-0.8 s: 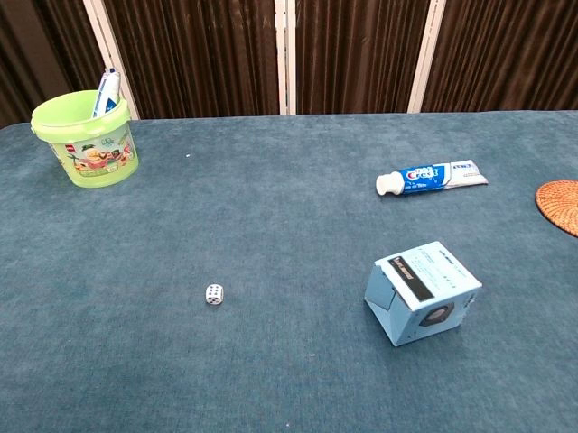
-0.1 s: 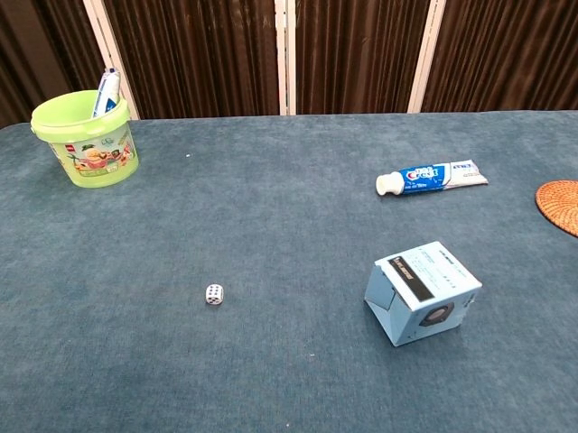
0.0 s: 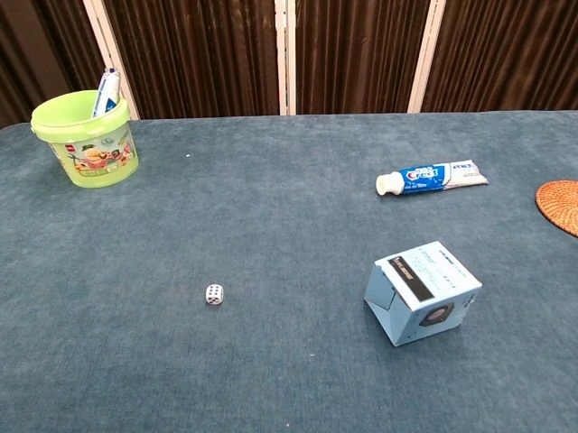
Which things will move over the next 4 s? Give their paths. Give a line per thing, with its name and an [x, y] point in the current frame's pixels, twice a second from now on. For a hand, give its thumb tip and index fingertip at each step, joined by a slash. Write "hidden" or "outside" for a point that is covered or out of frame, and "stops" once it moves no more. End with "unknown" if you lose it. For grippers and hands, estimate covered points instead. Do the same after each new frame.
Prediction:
small white die: [214, 294] [214, 294] [214, 294] [214, 294] [214, 294] [212, 295] [204, 270] [223, 238] [246, 225]
robot hand: outside [48, 254]/[132, 187] [115, 268]/[177, 229] [173, 281]/[216, 265] [190, 293]/[229, 278] [194, 301]/[223, 288] [193, 275]/[213, 265] [199, 202]/[240, 177] [154, 188]/[219, 123]

